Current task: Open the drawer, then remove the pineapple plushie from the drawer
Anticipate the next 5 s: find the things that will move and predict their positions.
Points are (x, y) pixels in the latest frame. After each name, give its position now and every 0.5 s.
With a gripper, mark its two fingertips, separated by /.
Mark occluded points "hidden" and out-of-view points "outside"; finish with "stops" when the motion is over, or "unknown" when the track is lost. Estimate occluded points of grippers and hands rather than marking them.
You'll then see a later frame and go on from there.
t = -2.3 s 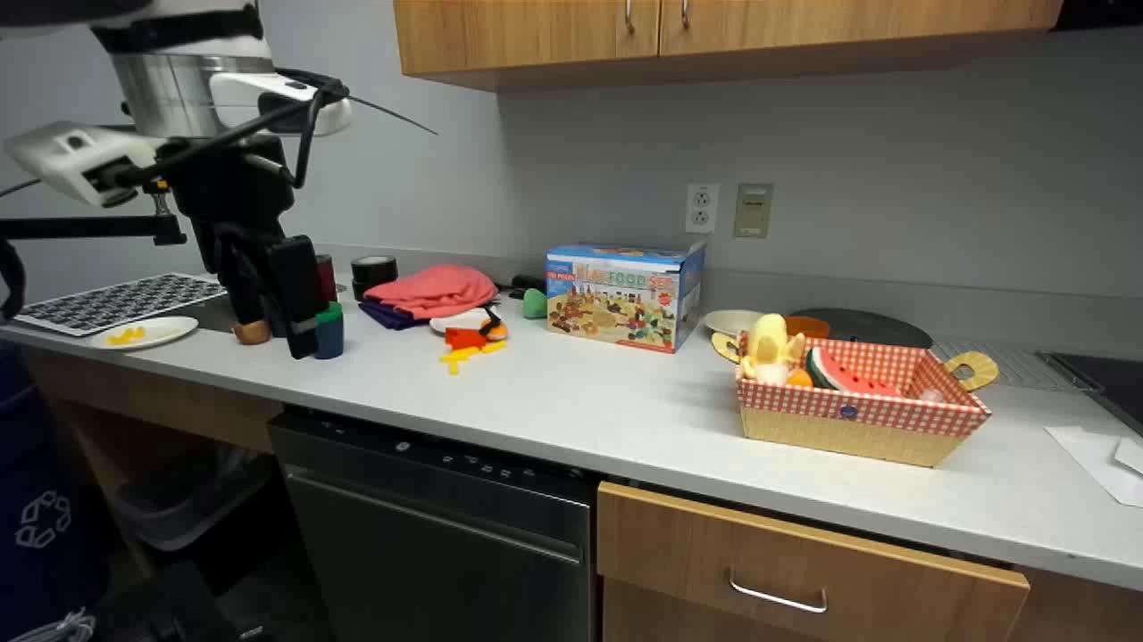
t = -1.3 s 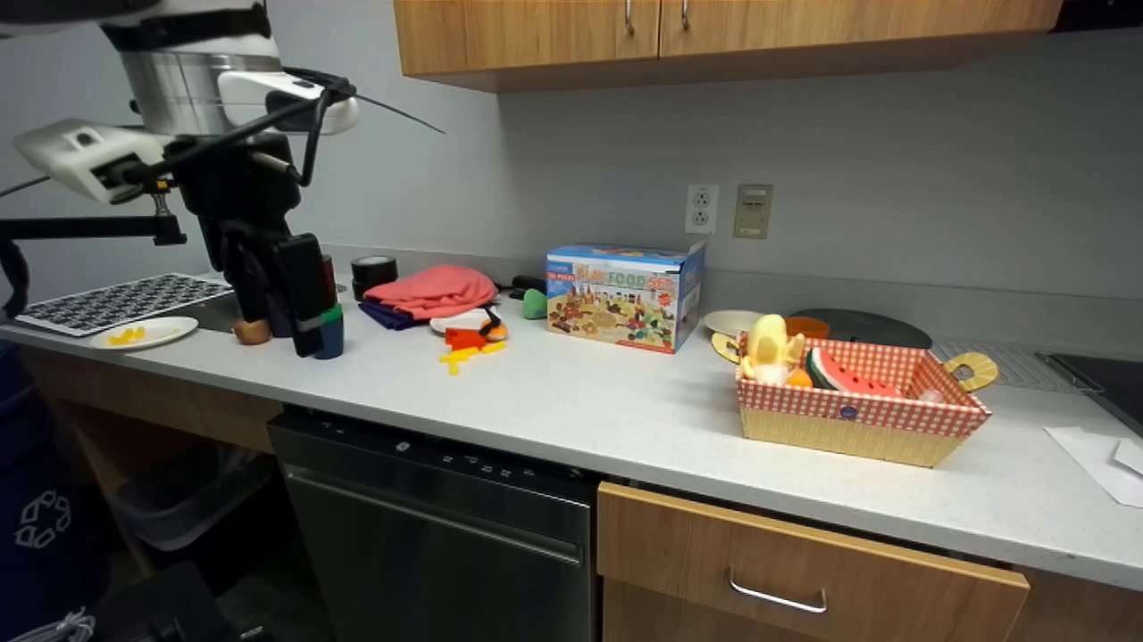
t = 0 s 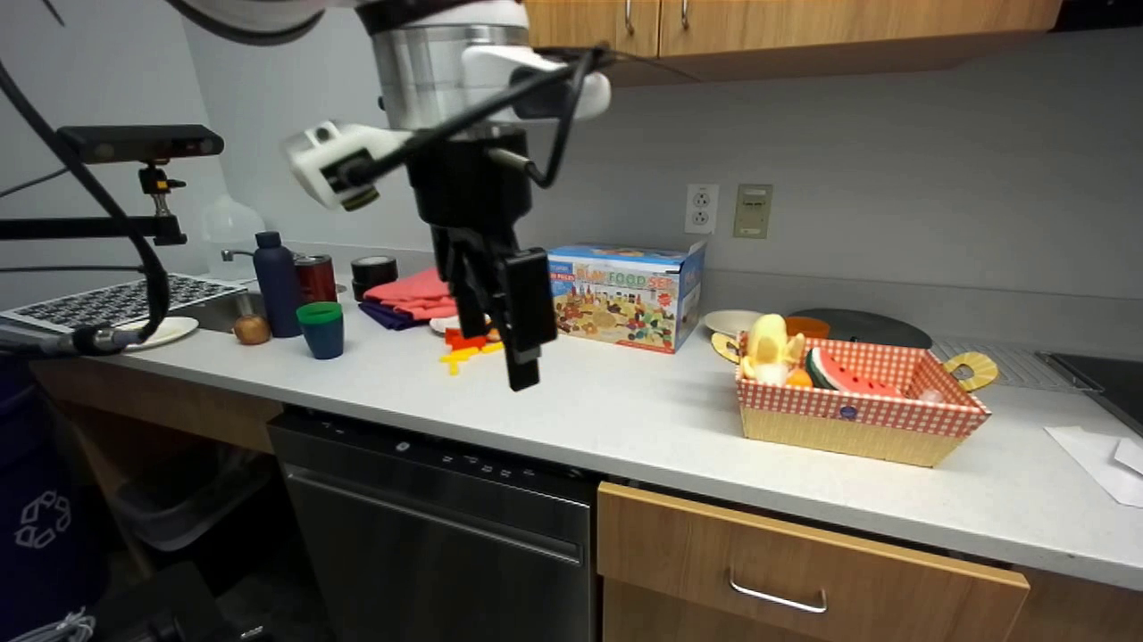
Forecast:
gripper: (524, 382)/(477, 337) (681, 467)/(630, 407) (700, 460)/(648, 402) (744, 545)/(698, 466) (783, 580)/(742, 499) (798, 592)/(754, 512) (820, 600)/(778, 522) (822, 601)/(782, 526) (819, 606)/(783, 530) outside/(800, 570) outside/(812, 600)

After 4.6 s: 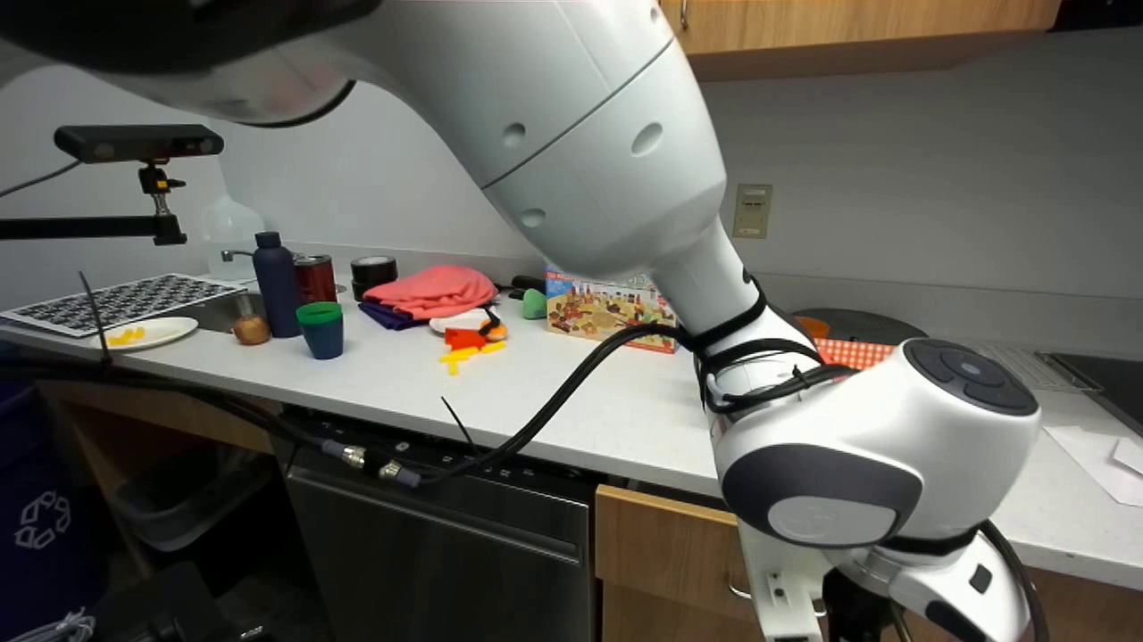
wooden drawer with metal handle: (793, 576) (793, 576) (793, 576) (793, 577) (793, 581) (792, 591) (791, 600) (791, 607) stops
gripper: outside/(806, 598) outside/(807, 575) (819, 589)/(788, 512) (818, 607)/(789, 528) (823, 618)/(797, 537) outside/(822, 594) outside outside outside outside outside/(744, 581)

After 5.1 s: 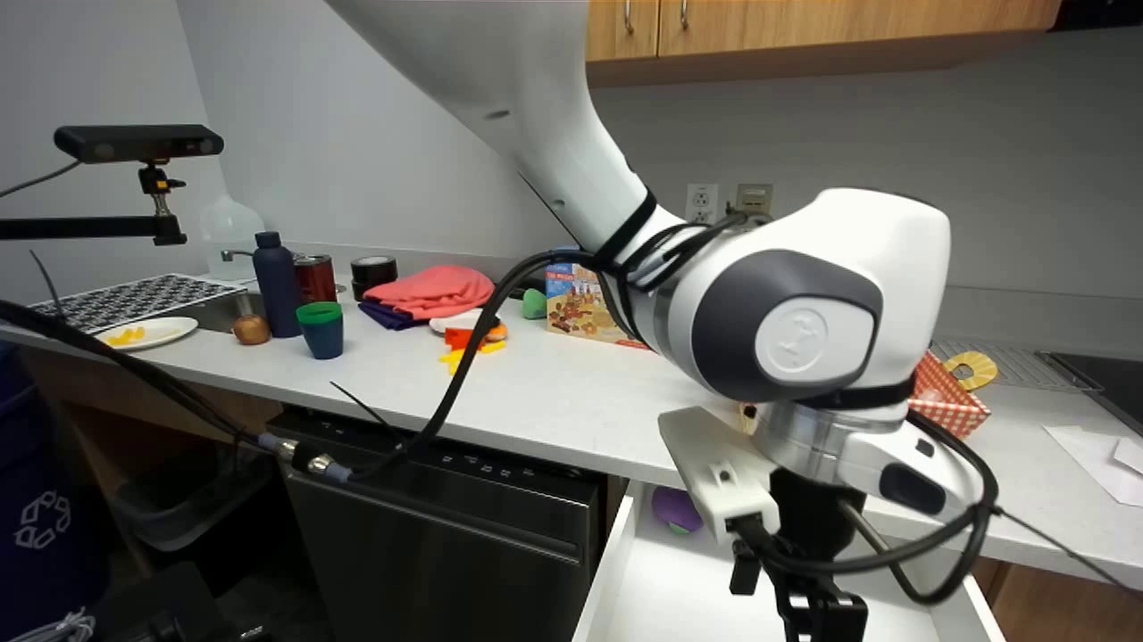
pineapple plushie: hidden hidden hidden hidden hidden hidden (819, 550) (826, 480) (895, 403) (921, 316) (908, 327)
gripper: outside/(745, 598) outside outside outside outside outside (792, 512)/(782, 505) (796, 451)/(786, 445) (854, 412)/(843, 408) (901, 307)/(889, 305) (888, 324)/(862, 315)

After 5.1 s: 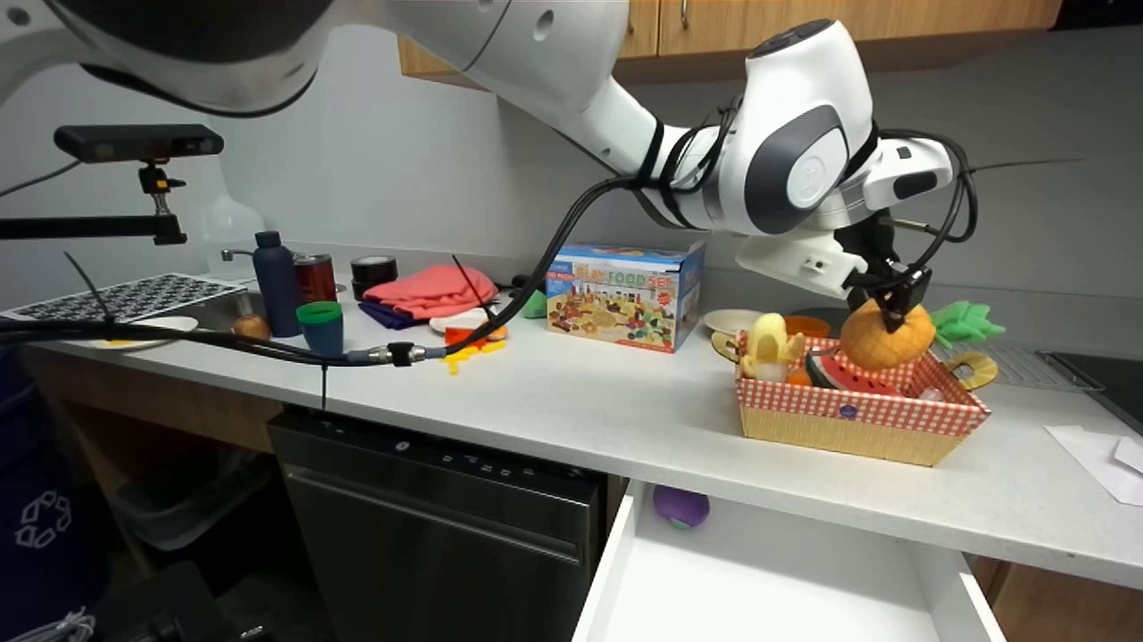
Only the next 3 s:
pineapple plushie: (905, 332) (848, 380) (848, 380) hidden hidden hidden hidden
gripper: (895, 326)/(863, 316) (942, 310)/(871, 287) (960, 393)/(879, 355) (945, 539)/(860, 473) (930, 567)/(847, 499) stops

